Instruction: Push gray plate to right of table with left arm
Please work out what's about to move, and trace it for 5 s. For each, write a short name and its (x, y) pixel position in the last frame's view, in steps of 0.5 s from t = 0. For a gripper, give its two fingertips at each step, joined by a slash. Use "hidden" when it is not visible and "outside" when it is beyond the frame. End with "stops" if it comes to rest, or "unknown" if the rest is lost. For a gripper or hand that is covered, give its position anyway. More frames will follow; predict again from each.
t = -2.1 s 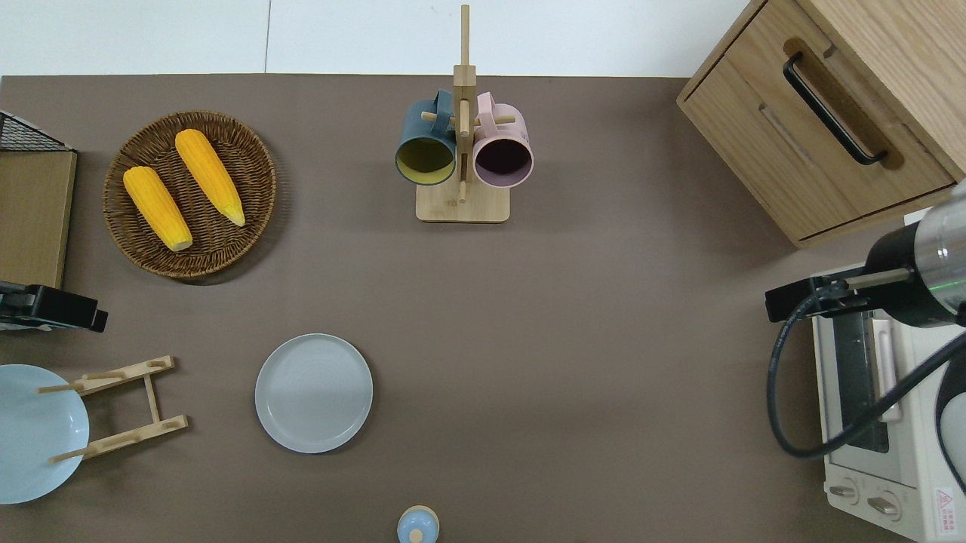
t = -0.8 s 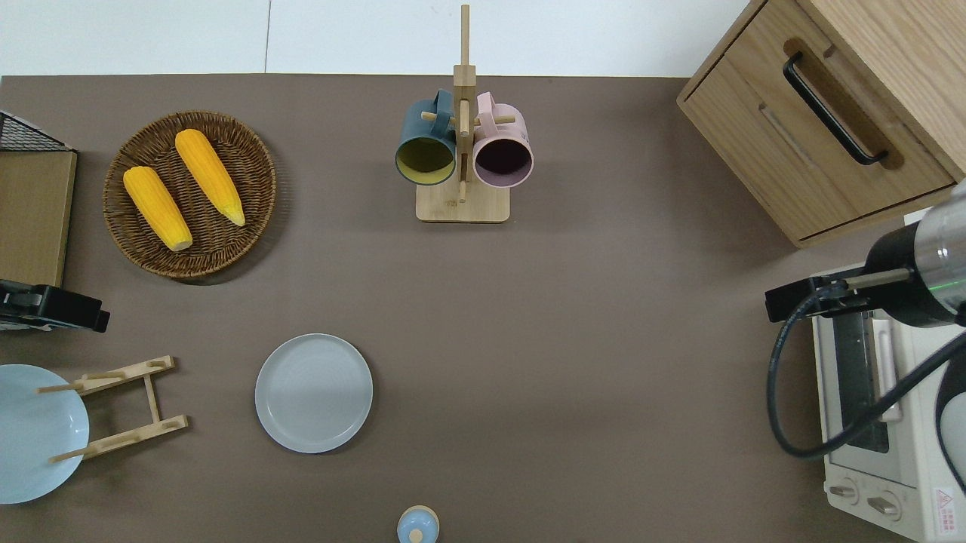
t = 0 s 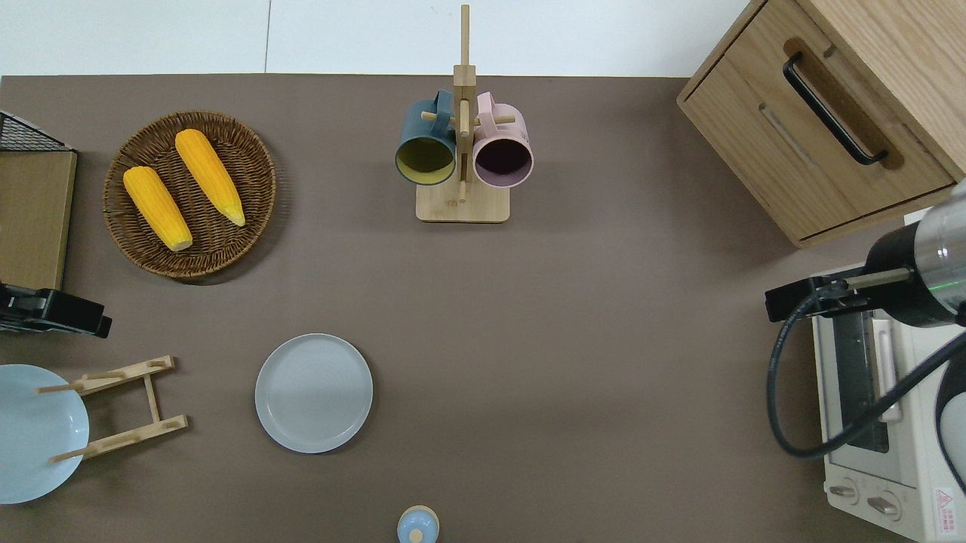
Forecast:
gray plate: (314, 392) (314, 392) (314, 392) (314, 392) (314, 392) (314, 392) (314, 392) (315, 393) (318, 394) (353, 386) (426, 374)
left gripper: (112, 321)/(109, 333) (136, 351)/(133, 362) (183, 367)/(181, 378) (232, 382)/(232, 393) (277, 396)/(277, 407) (300, 402)/(298, 412) (299, 399)/(298, 409) (291, 396)/(290, 406) (285, 393)/(284, 404) (322, 384)/(322, 395) (401, 372)/(402, 382)

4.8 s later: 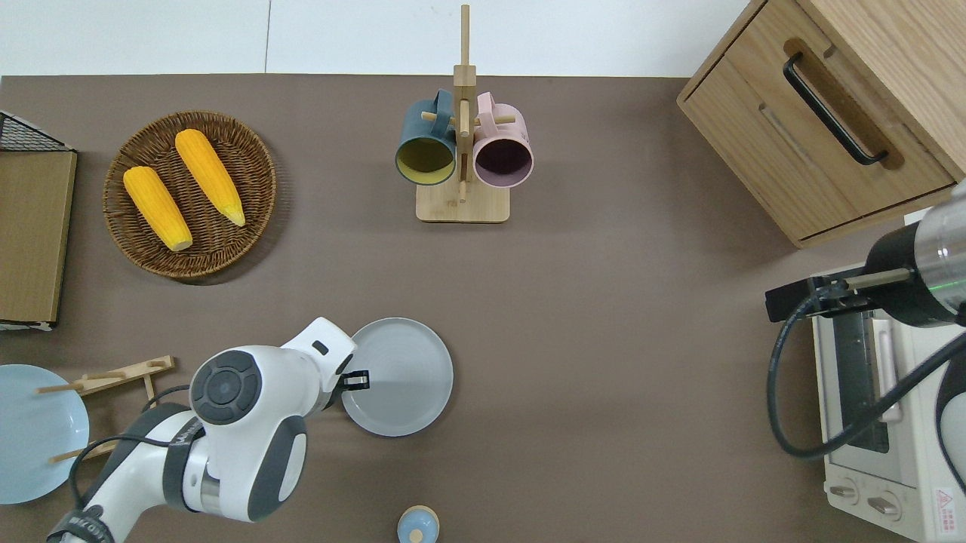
gray plate: (395, 377) (471, 369) (538, 364) (597, 361) (612, 364) (620, 365) stops
left gripper: (370, 374)/(370, 385) (449, 368)/(450, 379) (520, 365)/(522, 376) (584, 364)/(587, 374) (599, 368)/(603, 378) (609, 366)/(614, 376) (578, 330)/(583, 342) (473, 314)/(472, 328) (368, 297)/(361, 314) (268, 283)/(265, 300) (217, 270)/(214, 287)

